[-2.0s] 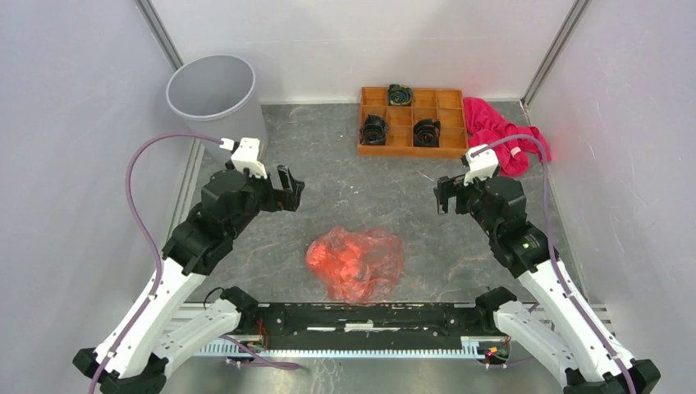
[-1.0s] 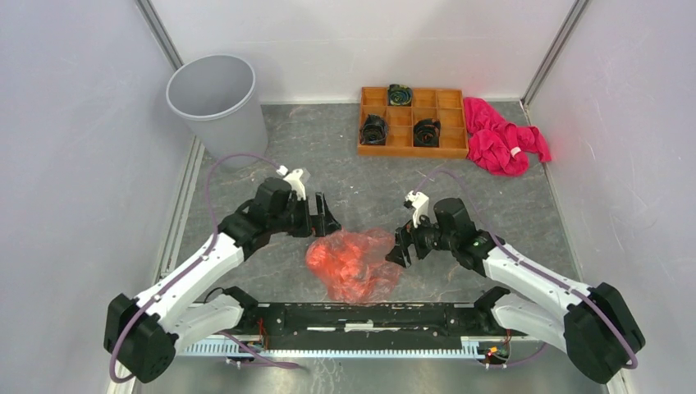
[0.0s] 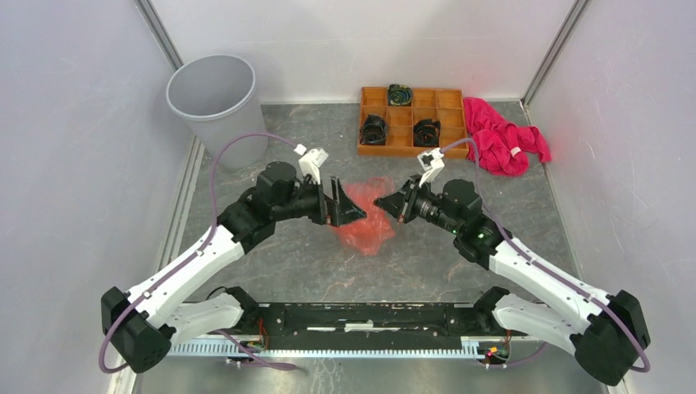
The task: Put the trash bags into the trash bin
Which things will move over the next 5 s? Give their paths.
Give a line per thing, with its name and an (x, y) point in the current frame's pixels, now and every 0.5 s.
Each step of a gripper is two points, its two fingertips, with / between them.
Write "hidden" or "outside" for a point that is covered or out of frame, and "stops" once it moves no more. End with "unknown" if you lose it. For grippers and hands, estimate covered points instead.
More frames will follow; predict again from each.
red translucent trash bag: (364, 216) (366, 215) (361, 229) (359, 230) (348, 232) (339, 234) (336, 238) (340, 214) (346, 174) (347, 158) (341, 211)
robot's left gripper: (346, 211)/(365, 215) (352, 226)/(374, 231) (354, 223)/(355, 223) (385, 218)/(385, 218) (325, 233)/(327, 232) (299, 234)/(317, 226) (298, 245)/(303, 241) (298, 245)/(298, 245) (303, 113)/(303, 113) (301, 229)/(301, 229) (289, 124)/(289, 124)
robot's right gripper: (374, 202)/(374, 202) (368, 202)/(368, 202) (367, 204)/(372, 202) (420, 188)/(443, 181) (408, 201)/(431, 193) (364, 232)/(381, 219) (318, 215)/(335, 199) (333, 208)/(333, 208) (373, 91)/(373, 91) (394, 210)/(394, 210) (414, 120)/(414, 120)

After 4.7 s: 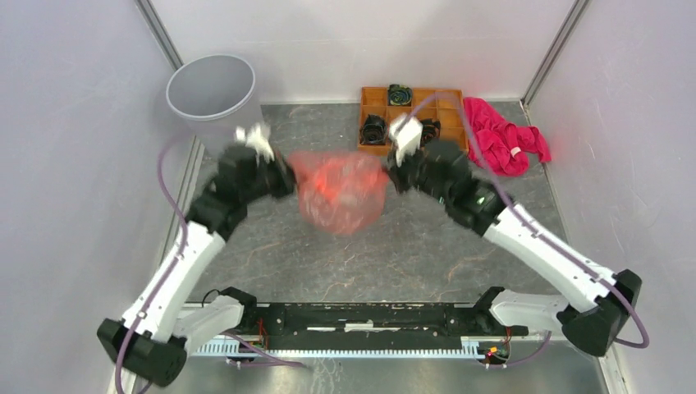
red translucent trash bag: (339, 189) (341, 225) (348, 181) (358, 131) (362, 150) (346, 207) (342, 220) (362, 206) (386, 197) (384, 205) (382, 209)
robot's left gripper: (311, 180)/(311, 180) (312, 188)/(312, 188) (303, 142)/(303, 142) (305, 225)/(305, 225) (311, 161)/(311, 161) (295, 172)/(295, 172) (286, 185)/(308, 184) (286, 183)/(310, 182) (308, 214)/(326, 207) (339, 235)/(354, 226) (321, 237)/(336, 225)
robot's right gripper: (382, 168)/(382, 168) (385, 184)/(385, 184) (382, 130)/(382, 130) (392, 248)/(392, 248) (388, 160)/(388, 160) (391, 191)/(391, 191) (395, 175)/(395, 175) (407, 139)/(407, 139) (408, 160)/(408, 160) (405, 170)/(405, 170) (404, 172)/(404, 172)

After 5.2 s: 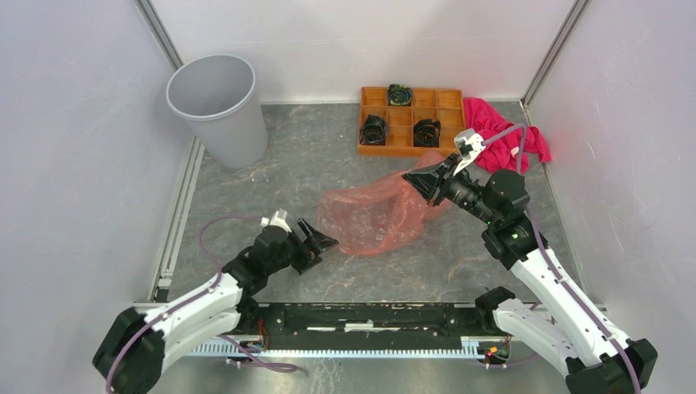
red translucent trash bag: (381, 211) (386, 210) (378, 167) (361, 187) (356, 199) (350, 186) (344, 198) (345, 209) (347, 211) (361, 214) (407, 212)
robot's left gripper: (322, 256)/(336, 241) (328, 227)/(329, 226) (315, 69)/(315, 69) (309, 179)/(309, 179) (306, 210)/(306, 210) (309, 171)/(309, 171) (362, 178)/(362, 178) (361, 173)/(361, 173) (362, 173)/(362, 173) (281, 120)/(314, 117) (245, 78)/(276, 70)
robot's right gripper: (403, 173)/(403, 173) (406, 181)/(406, 181) (425, 85)/(425, 85) (410, 162)/(410, 162) (413, 207)/(413, 207) (398, 185)/(398, 185) (361, 189)/(361, 188) (356, 191)/(361, 185) (335, 191)/(344, 184) (382, 200)/(382, 200) (429, 193)/(429, 193)

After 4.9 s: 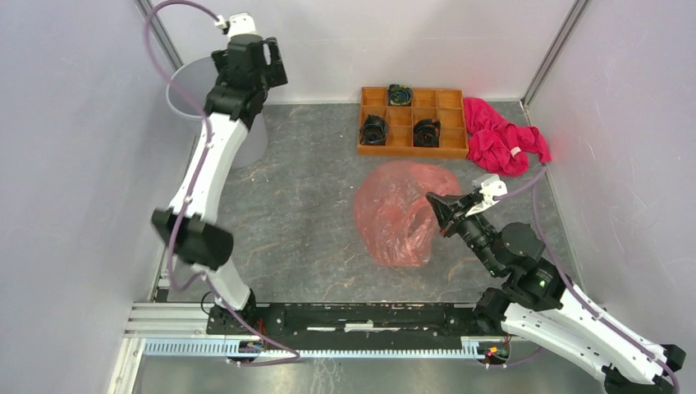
red translucent trash bag: (403, 211) (427, 216) (442, 218) (438, 214) (446, 195) (465, 173) (422, 141) (386, 148) (370, 164) (362, 158) (350, 148)
grey trash bin: (217, 110) (217, 111) (223, 120) (270, 159) (326, 184) (345, 188) stops
robot's left gripper: (240, 77)/(273, 69) (238, 84)/(265, 78) (252, 98)/(254, 98) (306, 144)/(307, 145) (372, 196)/(373, 197) (363, 183)/(386, 198) (280, 167)/(309, 179) (264, 168)/(294, 175) (297, 167)/(324, 175) (323, 167)/(332, 167) (277, 168)/(303, 178)
robot's right gripper: (426, 193)/(426, 193) (436, 195)/(436, 195) (433, 196)/(433, 196) (434, 181)/(434, 181) (471, 159)/(471, 159) (476, 120)/(476, 120) (358, 107)/(358, 107) (411, 79)/(411, 79) (382, 94)/(382, 94) (372, 82)/(372, 82) (349, 84)/(349, 84)

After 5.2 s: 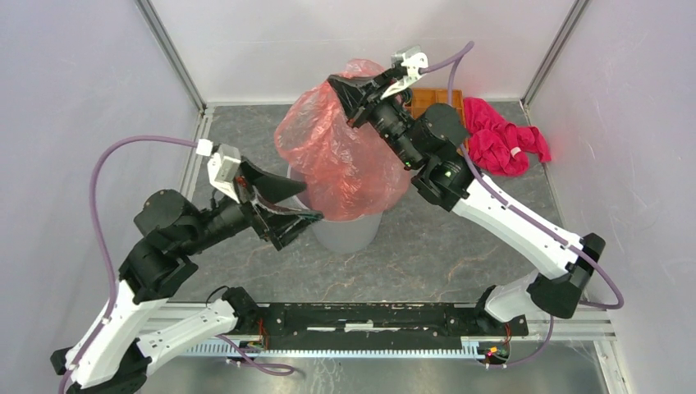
red translucent trash bag: (344, 145) (335, 139) (335, 154) (332, 170) (333, 178) (335, 189) (340, 184) stops
robot's left gripper: (310, 184)/(325, 210) (335, 178)/(356, 188) (314, 201)/(334, 221) (274, 157)/(299, 166) (307, 97)/(340, 93) (340, 158)/(352, 159) (320, 135)/(349, 139) (291, 159)/(315, 162) (291, 163)/(320, 168) (313, 171)/(332, 178) (322, 178)/(322, 178)
robot's right gripper: (331, 75)/(331, 75) (324, 81)/(324, 81) (321, 127)/(321, 127) (336, 187)/(336, 187) (338, 211)/(338, 211) (344, 190)/(344, 190) (350, 154)/(350, 154) (341, 163)/(341, 163) (334, 175)/(334, 175) (339, 157)/(339, 157) (336, 167)/(346, 157)

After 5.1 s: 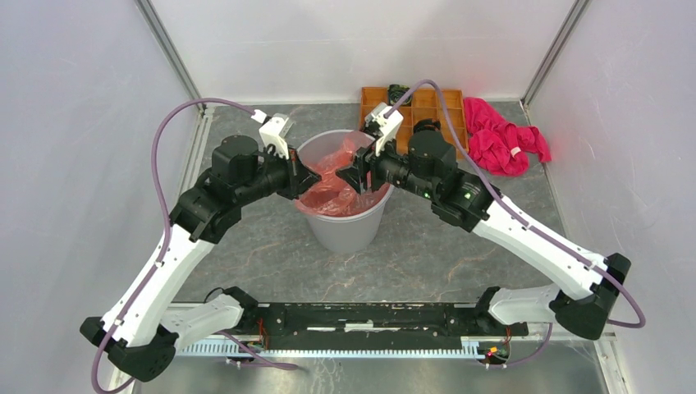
robot's left gripper: (320, 177)/(320, 177) (299, 170)/(299, 170) (283, 166)/(307, 167) (317, 160)/(341, 170) (314, 157)/(317, 157) (292, 173)/(292, 173) (283, 189)/(283, 189) (287, 194)/(287, 194) (290, 192)/(290, 192) (283, 194)/(283, 194) (279, 203)/(279, 203)
robot's right gripper: (337, 171)/(350, 158) (341, 174)/(359, 158) (354, 165)/(354, 165) (355, 163)/(355, 163) (356, 164)/(356, 164) (384, 189)/(384, 189) (394, 204)/(394, 204) (397, 205)/(399, 204) (396, 194)/(419, 173) (362, 190)/(381, 162) (395, 186)/(395, 186)

